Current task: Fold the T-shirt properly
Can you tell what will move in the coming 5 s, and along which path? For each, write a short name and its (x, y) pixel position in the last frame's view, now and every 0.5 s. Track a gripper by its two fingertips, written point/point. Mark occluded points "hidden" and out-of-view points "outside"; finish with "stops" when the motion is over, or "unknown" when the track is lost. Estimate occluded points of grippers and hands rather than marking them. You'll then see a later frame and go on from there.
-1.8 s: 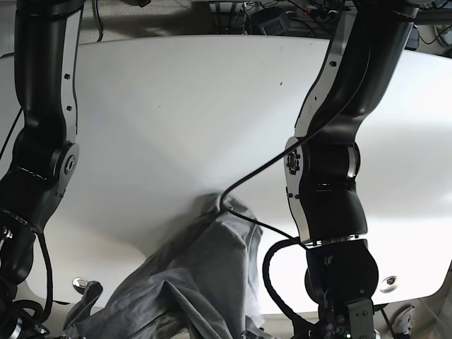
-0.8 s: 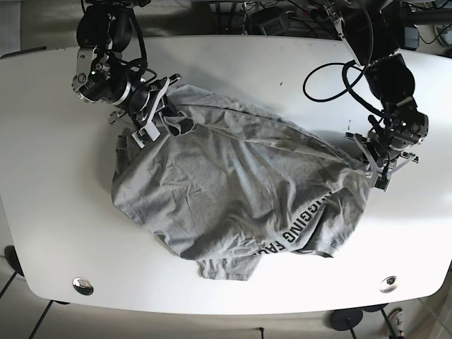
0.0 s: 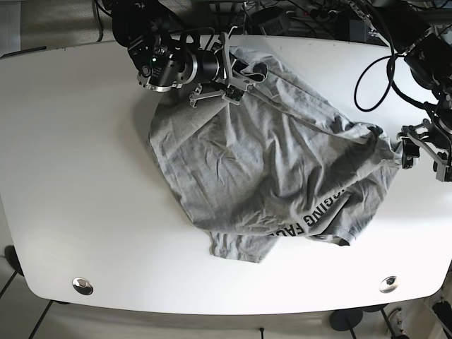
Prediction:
grey T-shirt: (267, 155) (277, 157) (281, 157) (293, 152) (304, 148) (278, 152) (202, 161) (214, 161) (220, 159) (220, 158) (227, 151)
robot's left gripper: (434, 172)/(406, 169) (352, 141)/(330, 132) (312, 123)/(291, 110) (352, 109)/(331, 101) (373, 102)/(351, 96) (366, 129)/(345, 119) (327, 172)/(306, 157) (317, 147)/(295, 135) (324, 140)/(302, 129) (322, 134)/(300, 123) (329, 135)/(308, 123)
robot's right gripper: (245, 72)/(244, 74) (260, 70)/(257, 76) (217, 112)/(192, 136) (206, 187)/(180, 200) (251, 180)/(226, 190) (175, 206)/(174, 206) (133, 138)/(132, 138) (177, 135)/(176, 135) (170, 163)/(131, 176) (156, 232)/(126, 231) (185, 182)/(177, 183)

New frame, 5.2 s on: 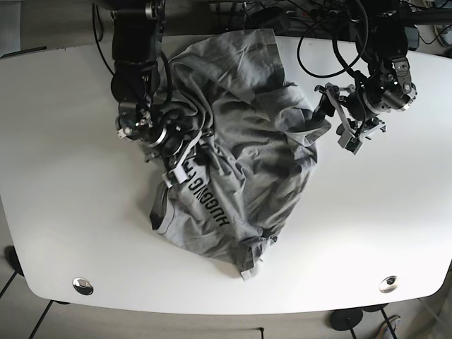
grey T-shirt: (232, 147) (242, 120) (242, 119) (242, 119) (234, 126) (219, 177) (203, 261) (203, 263) (203, 265) (210, 266) (230, 288)
robot's left gripper: (338, 135)/(316, 123) (355, 136)/(333, 126) (351, 136)/(330, 126) (351, 136)/(330, 126) (351, 137)/(330, 127) (356, 153)/(335, 143) (351, 170)/(329, 168) (299, 236)/(270, 242) (277, 216)/(247, 222) (282, 219)/(279, 220) (366, 319)/(363, 320)
robot's right gripper: (204, 163)/(200, 165) (222, 141)/(187, 159) (160, 188)/(126, 188) (178, 183)/(160, 179) (171, 214)/(169, 214) outside outside outside outside outside outside

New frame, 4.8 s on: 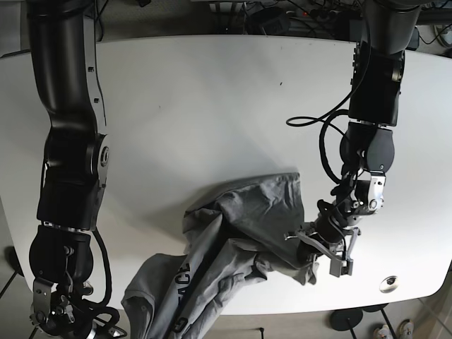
grey T-shirt: (215, 268) (251, 318) (235, 267) (230, 183) (234, 138) (234, 137) (234, 136) (233, 137) (238, 140) (251, 149) (235, 222)
robot's left gripper: (312, 264)/(309, 264) outside (411, 263)/(409, 264) (407, 167)/(405, 167) (398, 114)/(395, 115) (401, 102)/(378, 95) (436, 118)/(415, 120) (385, 135)/(362, 134) (405, 146)/(404, 145) (422, 155)/(421, 154) (365, 282)/(364, 281)
robot's right gripper: outside outside (116, 295)/(114, 295) (111, 169)/(109, 170) (122, 111)/(120, 111) (123, 112)/(121, 113) (124, 117)/(121, 118) (123, 122)/(121, 122) (122, 122)/(120, 123) (120, 132)/(117, 132) (84, 262)/(81, 263)

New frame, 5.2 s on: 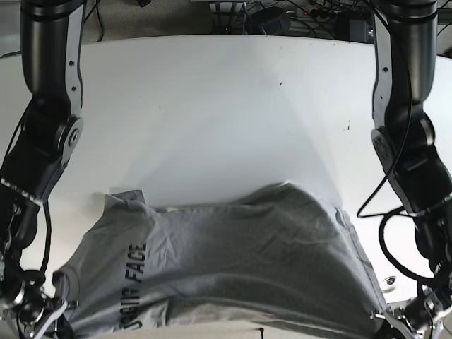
grey T-shirt: (222, 265) (233, 304) (232, 227) (232, 150) (232, 145) (231, 144) (228, 150) (223, 211) (239, 297) (235, 238) (231, 183)
robot's left gripper: outside outside (401, 186)/(400, 186) (398, 130)/(397, 129) (397, 129)/(396, 129) (397, 129)/(396, 129) (387, 156)/(386, 156) (375, 277)/(374, 277) outside (396, 240)/(395, 240) (386, 144)/(385, 144)
robot's right gripper: (70, 333)/(67, 333) (64, 328)/(61, 328) (93, 136)/(90, 137) (100, 89)/(98, 89) (123, 100)/(90, 107) (120, 86)/(97, 89) (100, 101)/(99, 101) (76, 228)/(75, 228) outside (83, 239)/(82, 239) (93, 112)/(91, 112)

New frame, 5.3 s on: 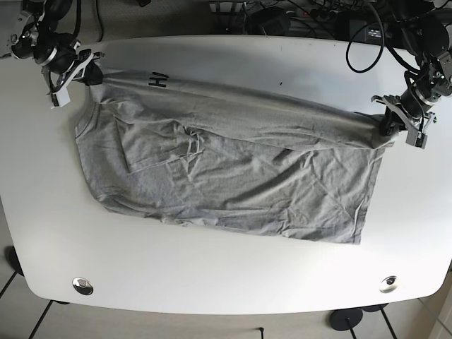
grey T-shirt: (230, 157) (227, 143) (227, 135) (227, 134) (235, 135) (247, 134) (248, 128) (247, 123) (247, 120) (246, 118) (246, 116)
robot's left gripper: (386, 138)/(385, 137) (401, 120)/(385, 114) (429, 127)/(409, 122) (365, 125)/(352, 119) (384, 109)/(380, 108) (384, 79)/(380, 78) (391, 88)/(378, 85) (395, 82)/(382, 79) (405, 120)/(383, 114) (410, 158)/(387, 154) (409, 168)/(387, 165)
robot's right gripper: (97, 82)/(96, 83) (95, 62)/(91, 63) (107, 67)/(76, 74) (120, 72)/(109, 75) (106, 91)/(101, 93) (106, 74)/(102, 75) (123, 74)/(98, 80) (104, 59)/(102, 59) (94, 104)/(61, 109) (115, 190)/(86, 194) (120, 185)/(118, 185)

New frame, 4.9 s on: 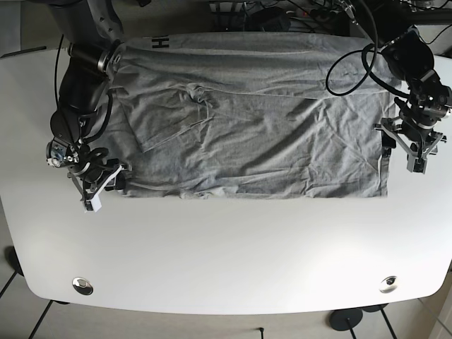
grey T-shirt: (246, 116) (246, 116) (246, 116) (241, 109) (232, 97) (228, 89) (230, 85) stops
robot's left gripper: (408, 161)/(387, 157) (403, 192)/(378, 199) (385, 192)/(360, 196) (369, 201)/(369, 201) (387, 169)/(386, 169) (386, 121)/(385, 121) (394, 129)/(376, 123) (373, 119)/(357, 114) (371, 120)/(355, 116) (370, 121)/(354, 117) (374, 122)/(358, 117)
robot's right gripper: (121, 185)/(114, 186) (120, 185)/(119, 185) (120, 185)/(118, 185) (100, 189)/(98, 190) (74, 160)/(72, 161) (74, 102)/(72, 103) (94, 127)/(57, 132) (147, 143)/(117, 148) (114, 143)/(113, 143) (89, 85)/(87, 85) (85, 83)/(60, 85)

